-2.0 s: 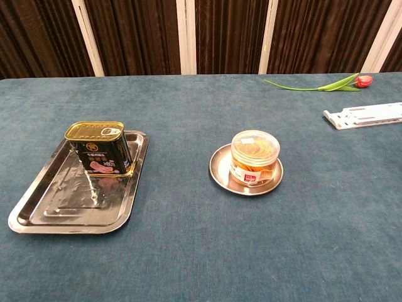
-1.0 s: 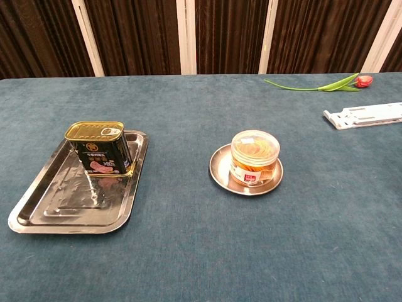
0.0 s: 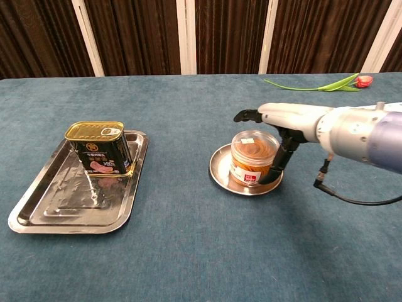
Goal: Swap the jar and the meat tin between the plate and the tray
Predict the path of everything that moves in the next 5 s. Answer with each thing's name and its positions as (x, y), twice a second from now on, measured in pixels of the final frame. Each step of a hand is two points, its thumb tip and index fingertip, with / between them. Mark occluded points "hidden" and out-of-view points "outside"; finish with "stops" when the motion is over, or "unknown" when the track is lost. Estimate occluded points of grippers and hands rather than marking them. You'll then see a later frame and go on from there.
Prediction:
clear jar of orange rubber bands: (254, 158) (254, 156) (246, 153) (222, 130) (197, 123) (192, 123) stops
black and gold meat tin: (101, 148) (101, 148) (101, 148) (101, 148) (101, 148) (101, 148) (101, 148) (101, 148) (101, 148) (101, 148) (113, 132)
left robot hand: outside outside outside outside outside outside outside outside (54, 155)/(82, 98) (93, 154)/(112, 125) (106, 137)/(119, 107)
right robot hand: (259, 182)/(235, 120) (256, 171)/(239, 121) (249, 167)/(237, 126) (223, 143)/(214, 105) (197, 135)/(188, 91) (193, 132)/(178, 80) (358, 130)/(335, 53) outside outside outside outside

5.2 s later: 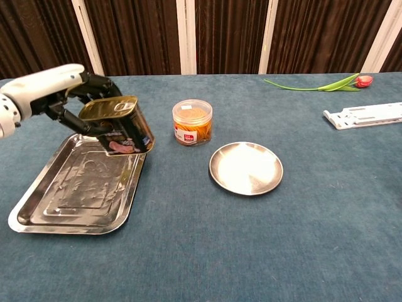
clear jar of orange rubber bands: (192, 123) (192, 123) (192, 123) (192, 123) (192, 123) (192, 123) (192, 123) (193, 123) (194, 120) (191, 106) (119, 99)
black and gold meat tin: (118, 125) (168, 153) (183, 177) (185, 181) stops
left robot hand: (111, 130)/(122, 100) (158, 158)/(175, 123) (176, 183)/(194, 148) (167, 183)/(192, 134) (156, 137)/(170, 81) (153, 104)/(154, 50) (166, 129)/(165, 84) (180, 135)/(179, 96) (191, 133)/(190, 98) (188, 118)/(188, 84) (112, 114)/(115, 74)

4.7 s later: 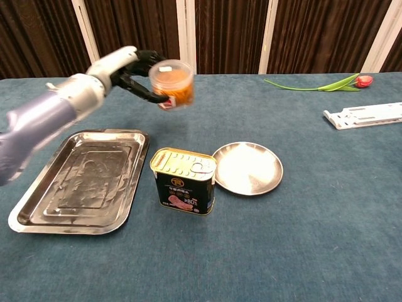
clear jar of orange rubber bands: (172, 85) (79, 112) (73, 143) (76, 156) (79, 158) stops
black and gold meat tin: (185, 181) (185, 181) (185, 181) (185, 181) (185, 181) (185, 181) (185, 181) (185, 181) (185, 181) (189, 174) (215, 146)
round steel plate: (246, 169) (246, 169) (246, 169) (246, 169) (246, 169) (246, 169) (246, 169) (246, 169) (246, 169) (248, 167) (264, 153)
left robot hand: (168, 98)/(167, 62) (69, 128)/(77, 85) (63, 158)/(76, 116) (50, 162)/(71, 106) outside outside outside outside outside outside outside
right robot hand: outside outside outside outside outside (310, 192)/(286, 116) (230, 199)/(220, 126) (197, 197)/(196, 137) (184, 196)/(185, 150) (180, 183)/(187, 146) (207, 152)/(215, 115)

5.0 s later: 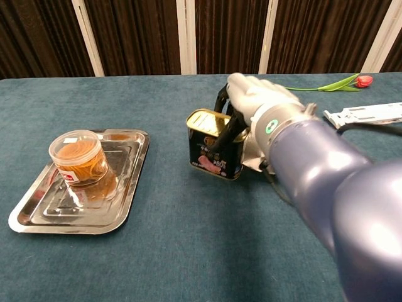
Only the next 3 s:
black and gold meat tin: (217, 144) (229, 133) (238, 126) (262, 136) (278, 134) (279, 139) (279, 139)
right robot hand: (209, 150)/(217, 113) (221, 136)/(228, 102) (230, 128)/(238, 96) (257, 137)/(260, 108) (280, 130)/(275, 107) (288, 142)/(285, 84) outside

